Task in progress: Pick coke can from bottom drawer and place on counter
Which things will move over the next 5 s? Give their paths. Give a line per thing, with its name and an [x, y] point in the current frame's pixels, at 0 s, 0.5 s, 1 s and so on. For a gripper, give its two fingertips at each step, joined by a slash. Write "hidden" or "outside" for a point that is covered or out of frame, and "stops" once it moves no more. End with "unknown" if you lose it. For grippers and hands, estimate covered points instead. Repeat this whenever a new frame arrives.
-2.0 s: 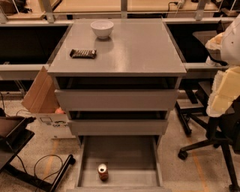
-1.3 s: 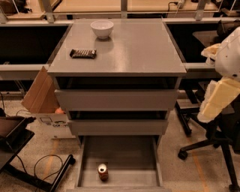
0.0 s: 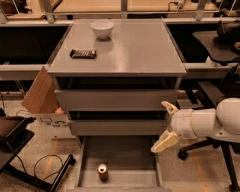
white gripper with yellow fingers: [153, 150]/[162, 103] [151, 151]/[161, 105] [140, 160]/[151, 118] [130, 171]/[138, 133] [125, 177]/[133, 142] [122, 181]/[129, 146] [119, 180]/[124, 147] [117, 179]/[120, 148] [114, 179]/[117, 149] [112, 178]/[114, 149] [108, 179]/[111, 152]

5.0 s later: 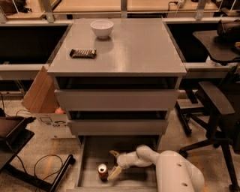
red coke can: [103, 172] [103, 172] [103, 172] [102, 172] [104, 164] [108, 154] [109, 147] [122, 131] [125, 122] [124, 118] [125, 102]
white gripper with yellow fingers: [108, 179]/[111, 152] [104, 181]/[105, 155] [101, 180]/[101, 161] [99, 178]/[101, 164] [100, 169]/[103, 156] [102, 158]/[106, 146] [102, 151]/[107, 138] [113, 134]/[120, 121] [114, 125]/[123, 111] [114, 121]/[123, 108] [114, 102]/[124, 93]

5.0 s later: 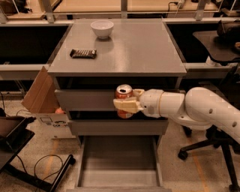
red coke can: [125, 102] [126, 70] [129, 40] [136, 28] [144, 25] [146, 34] [148, 40] [147, 41] [145, 41] [145, 42] [146, 44]
white gripper with yellow fingers: [114, 102]/[124, 93] [114, 68]/[126, 61] [118, 37]/[132, 33] [124, 25]/[138, 21] [132, 23]/[147, 19] [135, 31]/[150, 27] [138, 37]/[152, 34] [137, 38]/[151, 34] [136, 38]/[150, 34] [130, 40]/[153, 34] [127, 40]/[158, 34]

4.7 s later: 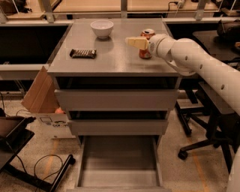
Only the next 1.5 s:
white gripper with yellow fingers: [126, 41]/[157, 35] [127, 39]/[158, 33] [145, 32]/[178, 25] [173, 25]/[206, 13]

